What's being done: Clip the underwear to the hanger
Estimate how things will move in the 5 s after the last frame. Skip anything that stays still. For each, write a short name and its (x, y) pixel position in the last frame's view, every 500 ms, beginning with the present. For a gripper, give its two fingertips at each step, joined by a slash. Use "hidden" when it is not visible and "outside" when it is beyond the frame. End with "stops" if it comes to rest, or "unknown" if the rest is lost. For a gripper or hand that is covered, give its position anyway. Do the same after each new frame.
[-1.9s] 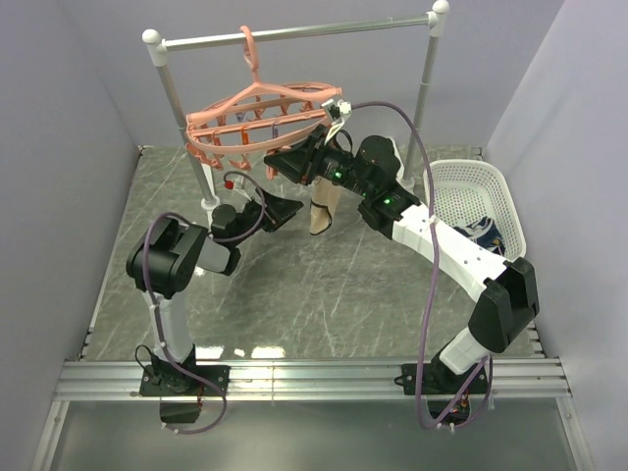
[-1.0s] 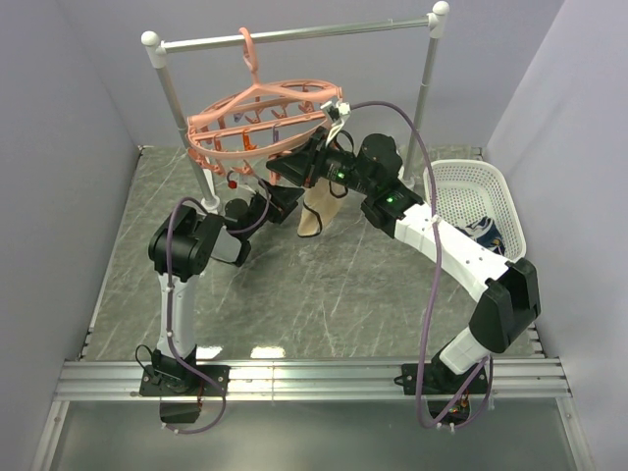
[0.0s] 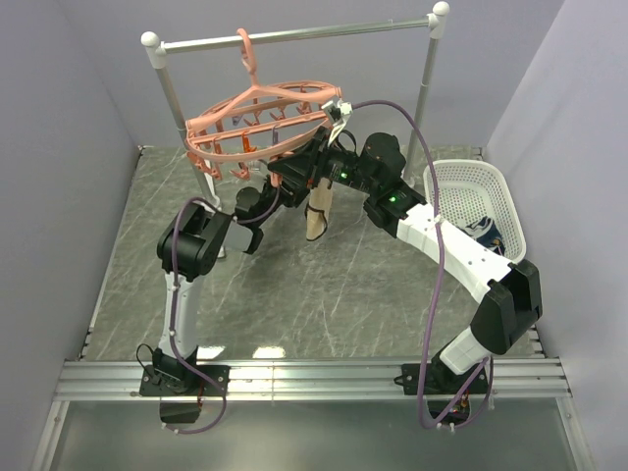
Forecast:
beige underwear with dark trim: (319, 200) (318, 195) (322, 203) (332, 206) (321, 200) (321, 189) (322, 190) (321, 194) (314, 200) stops
pink round clip hanger: (262, 121) (262, 121) (261, 121) (260, 121) (259, 122) (257, 123) (253, 127) (249, 131) (243, 135) stops
robot's left gripper: (314, 185)/(316, 173) (317, 185)/(317, 178) (316, 191)/(316, 189) (323, 221)/(324, 220) (322, 230)/(325, 231) (324, 207)/(328, 211) (296, 226)/(305, 236) (280, 200)/(293, 203) (303, 180)/(312, 177) (313, 198)/(313, 198) (309, 198)/(311, 197)

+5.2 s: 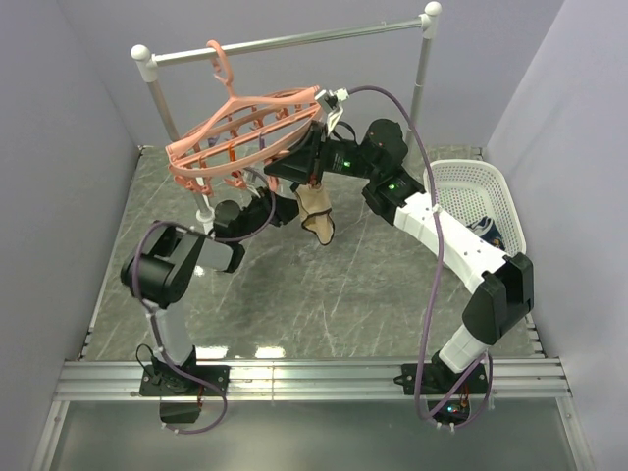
beige underwear with dark trim: (315, 204) (326, 200) (326, 196) (328, 196) (317, 199) (307, 202) (300, 203) (293, 199) stops
robot's left gripper: (304, 202)/(308, 203) (308, 197)/(314, 205) (319, 208)/(328, 222) (324, 212)/(335, 233) (323, 214)/(335, 238) (312, 215)/(322, 231) (302, 220)/(309, 231) (292, 213)/(299, 223) (285, 210)/(294, 223) (282, 207)/(293, 221) (275, 204)/(282, 212)

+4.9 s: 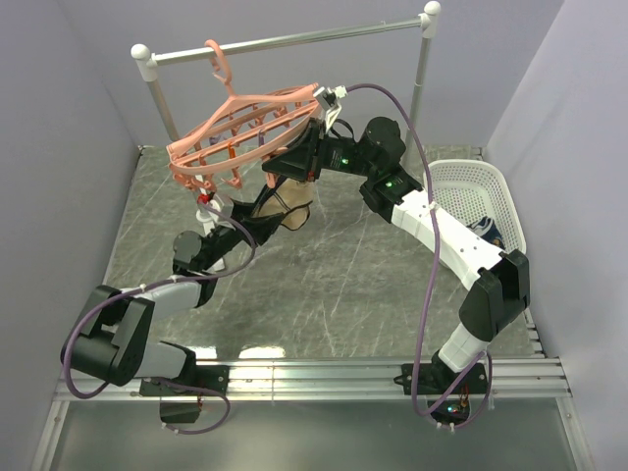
pink round clip hanger: (243, 129) (244, 128) (244, 128) (246, 123) (257, 116) (273, 109) (276, 108) (276, 108) (281, 106) (283, 105) (267, 108)
robot's left gripper: (275, 204)/(284, 213) (280, 208)/(280, 208) (272, 205)/(272, 205) (274, 194)/(274, 194) (272, 187)/(272, 187) (269, 182)/(269, 182) (270, 179)/(270, 179) (271, 177)/(271, 177) stops
robot's right gripper: (262, 165)/(263, 163) (262, 165)/(263, 162) (262, 162)/(263, 160) (260, 159)/(261, 156) (260, 160)/(264, 157) (266, 155)/(270, 153) (264, 151)/(269, 149) (263, 151)/(268, 149) (262, 152)/(267, 150) (262, 152)/(268, 150) (254, 157)/(272, 150)

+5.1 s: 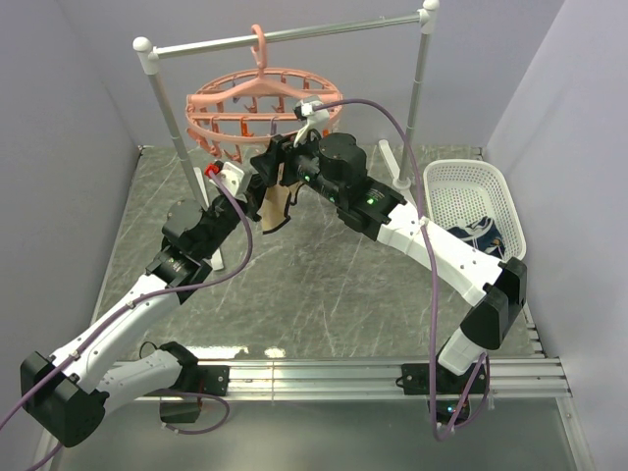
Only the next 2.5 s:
beige underwear with dark trim: (282, 193) (283, 193) (290, 193) (299, 185) stops
pink round clip hanger: (264, 108) (251, 117) stops
robot's left gripper: (271, 173)/(271, 173) (271, 174)/(271, 174) (272, 177)/(276, 179) (265, 187)/(288, 202) (261, 224)/(287, 245) (217, 231)/(249, 243)
robot's right gripper: (252, 158)/(274, 150) (251, 164)/(279, 152) (260, 178)/(286, 166) (268, 195)/(291, 181) (310, 199)/(331, 185) (379, 227)/(408, 214)

